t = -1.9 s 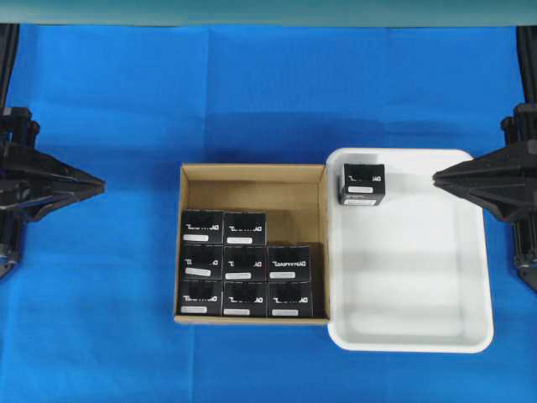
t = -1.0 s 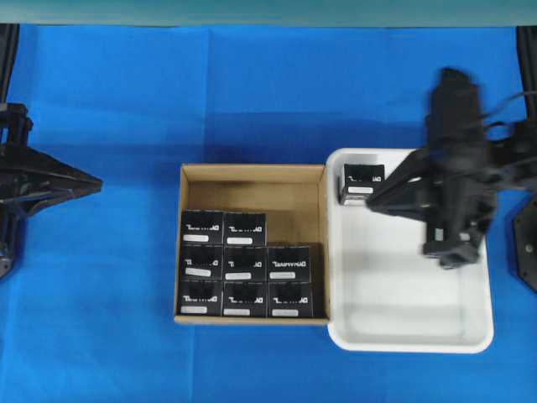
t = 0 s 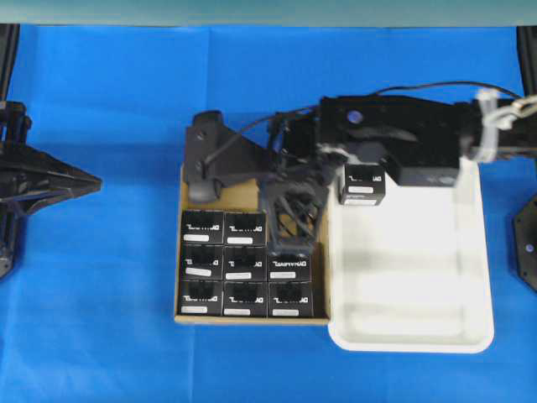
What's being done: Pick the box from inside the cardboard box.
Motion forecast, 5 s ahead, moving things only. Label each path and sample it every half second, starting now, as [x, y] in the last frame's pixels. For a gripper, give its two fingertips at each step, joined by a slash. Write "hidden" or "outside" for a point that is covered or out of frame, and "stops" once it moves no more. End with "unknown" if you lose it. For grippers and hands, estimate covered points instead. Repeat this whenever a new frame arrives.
small black box with white label: [245, 228] [245, 228] [245, 228] [245, 228] [245, 228] [245, 228] [245, 223] [246, 216] [246, 215] [246, 216] [247, 219]
robot's right gripper: [268, 215]/[267, 208] [249, 224]/[247, 193] [238, 237]/[236, 181] [243, 247]/[245, 195] [240, 246]/[241, 195] [241, 250]/[242, 200] [238, 239]/[241, 190] [239, 225]/[242, 177] [236, 225]/[238, 175] [236, 238]/[237, 188] [238, 244]/[236, 195]

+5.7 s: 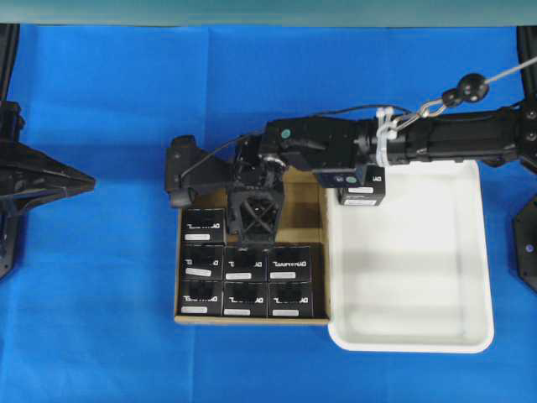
small black box with white label: [248, 223] [261, 170] [334, 149] [415, 174] [418, 180] [414, 183] [407, 183] stops
robot's right gripper: [239, 234]/[238, 201] [249, 191]/[248, 155] [321, 173]/[319, 135] [400, 198]/[400, 161] [421, 202]/[416, 167] [401, 204]/[398, 171] [393, 204]/[391, 171] [393, 204]/[392, 171] [396, 214]/[393, 166] [394, 204]/[392, 153] unknown

